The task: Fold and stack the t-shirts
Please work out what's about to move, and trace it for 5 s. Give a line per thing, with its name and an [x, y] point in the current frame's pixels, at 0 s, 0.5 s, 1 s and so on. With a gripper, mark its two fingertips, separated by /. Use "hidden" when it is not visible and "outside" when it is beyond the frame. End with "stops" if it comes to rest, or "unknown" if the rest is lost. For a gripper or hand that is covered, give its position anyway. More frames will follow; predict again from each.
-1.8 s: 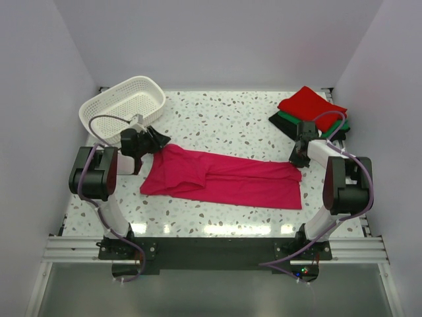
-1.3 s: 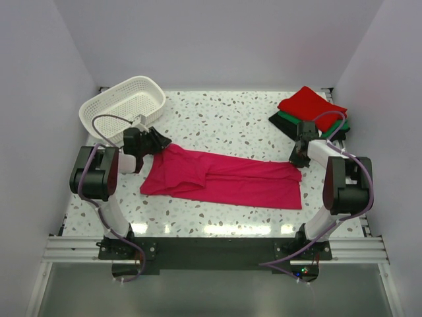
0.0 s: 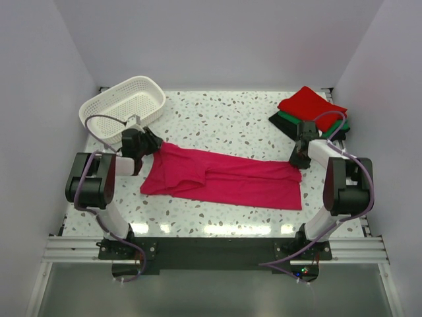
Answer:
pink t-shirt: [221, 177] [222, 177] [222, 176] [223, 176] [224, 177] [225, 178] [223, 175] [223, 171] [219, 163] [209, 159] [208, 158]
robot's left gripper: [156, 142]/[161, 140] [163, 136]/[173, 134] [177, 151]/[186, 149] [185, 138]/[193, 136] [192, 124]/[201, 123] [189, 132]/[199, 132] [183, 154]/[193, 153] [192, 139]/[202, 139] [202, 121]/[211, 121] [207, 115]/[215, 116] [198, 104]/[208, 105]
robot's right gripper: [294, 165]/[299, 167] [276, 154]/[287, 156] [260, 166]/[270, 167] [257, 171]/[268, 173] [251, 190]/[262, 191] [263, 189]/[276, 190] [260, 198]/[272, 199] [257, 199]/[268, 200] [234, 202]/[245, 202] [204, 210]/[215, 208] [214, 205]/[228, 201]

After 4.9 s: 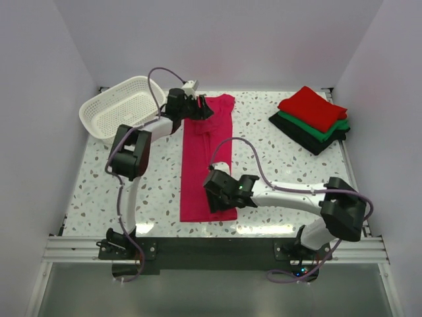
pink t-shirt: [208, 158] [208, 158] [208, 158] [208, 158] [208, 158] [208, 158] [208, 157] [208, 150] [208, 143] [207, 136] [207, 132]
robot's left gripper: [204, 111]/[213, 112] [184, 147]/[195, 148] [173, 179]/[185, 179] [172, 208]/[183, 209] [175, 216]/[183, 216] [183, 214]/[184, 214] [183, 212]/[183, 212] [185, 193]/[185, 193] [186, 173]/[186, 173] [188, 142]/[188, 142] [186, 132]/[186, 132]
robot's right gripper: [211, 208]/[223, 205] [227, 213]/[240, 210] [229, 217]/[237, 215] [232, 217]/[234, 216] [232, 217]/[234, 217] [232, 217]/[234, 217] [235, 214]/[235, 214] [236, 195]/[236, 195] [232, 176]/[232, 176] [228, 147]/[228, 147] [231, 132]/[231, 132]

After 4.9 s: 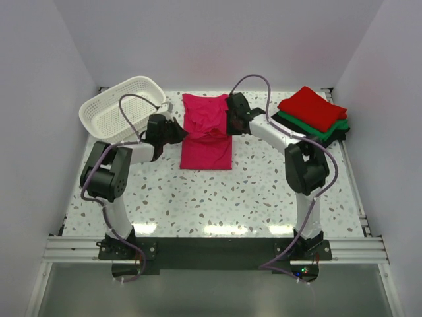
pink t-shirt: [207, 132] [207, 132] [207, 132] [207, 132] [207, 133] [208, 136] [208, 137] [208, 137] [208, 137] stops
robot's left gripper: [186, 133]/[186, 133] [178, 132]/[188, 130] [202, 150]/[211, 152] [205, 158]/[213, 160] [204, 161]/[212, 164] [204, 167]/[212, 170] [207, 168]/[216, 171] [211, 169]/[219, 172] [208, 171]/[217, 175] [208, 175]/[217, 179] [197, 161]/[209, 165]
robot's right gripper: [231, 133]/[231, 133] [227, 129]/[239, 129] [213, 140]/[223, 139] [207, 140]/[216, 139] [207, 135]/[216, 134] [210, 119]/[221, 118] [204, 138]/[215, 136] [196, 146]/[206, 144] [194, 138]/[203, 136] [199, 125]/[211, 123] [217, 131]/[231, 129]

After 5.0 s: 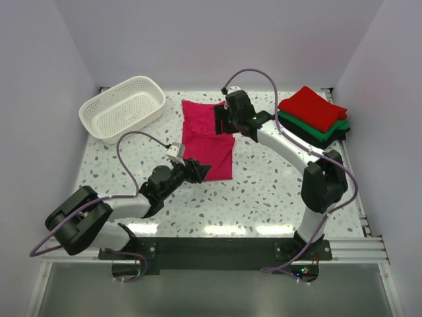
pink t-shirt: [207, 141] [207, 141] [207, 141] [207, 141] [207, 141] [208, 143] [209, 146] [211, 144] [213, 143] [214, 139] [214, 135]
robot's left gripper: [199, 161]/[210, 165] [173, 172]/[185, 172] [173, 175]/[185, 176] [176, 175]/[185, 175] [181, 176]/[181, 176] [180, 178]/[180, 178] [179, 180]/[179, 180] [179, 176]/[179, 176] [184, 156]/[184, 156] [186, 132]/[186, 132] [185, 120]/[185, 120]
robot's right gripper: [216, 129]/[229, 126] [230, 172]/[238, 171] [226, 177]/[233, 176] [229, 178]/[230, 178] [229, 177]/[229, 177] [232, 180]/[232, 180] [235, 184]/[235, 184] [241, 182]/[241, 182] [244, 152]/[244, 152] [243, 124]/[243, 124] [239, 111]/[239, 111]

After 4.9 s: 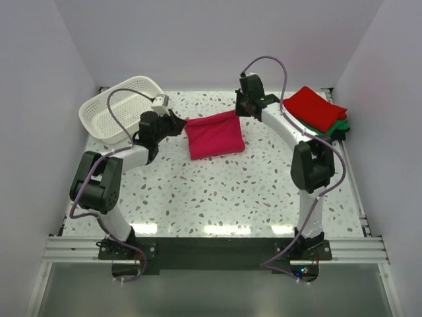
pink t-shirt: [214, 135] [213, 132] [213, 131] [212, 132] [212, 132] [214, 132] [215, 134] [217, 135] [233, 124] [252, 110] [268, 94]
robot's left gripper: [185, 121]/[185, 121] [184, 115]/[184, 115] [173, 116]/[185, 113] [178, 123]/[188, 122] [185, 131]/[190, 130] [190, 131]/[192, 130] [194, 131]/[196, 131] [190, 133]/[199, 133] [178, 132]/[188, 131] [174, 131]/[183, 129] [173, 131]/[182, 130]
robot's right gripper: [239, 112]/[239, 112] [236, 105]/[236, 105] [224, 109]/[242, 108] [229, 120]/[246, 120] [230, 125]/[243, 127] [225, 126]/[235, 130] [225, 135]/[227, 135] [228, 136]/[228, 136] [244, 122]/[244, 122] [257, 96]/[257, 96] [274, 80]/[274, 80]

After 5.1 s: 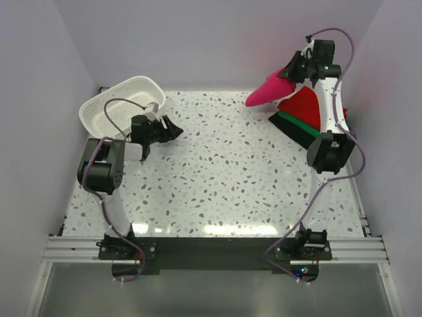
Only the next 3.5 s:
pink t-shirt: [272, 89] [293, 79] [303, 81] [307, 93] [311, 101] [315, 105] stops
robot's left gripper: [173, 132]/[182, 130] [172, 134]/[182, 133] [172, 134]/[182, 132] [172, 133]/[181, 131] [171, 133]/[181, 131] [167, 124]/[177, 123] [154, 127]/[166, 126] [142, 141]/[156, 140]
robot's right gripper: [280, 76]/[280, 76] [304, 64]/[304, 64] [314, 67]/[314, 67] [319, 81]/[319, 81] [329, 94]/[329, 94] [325, 109]/[343, 121] [313, 119]/[335, 130] [274, 145]/[294, 150]

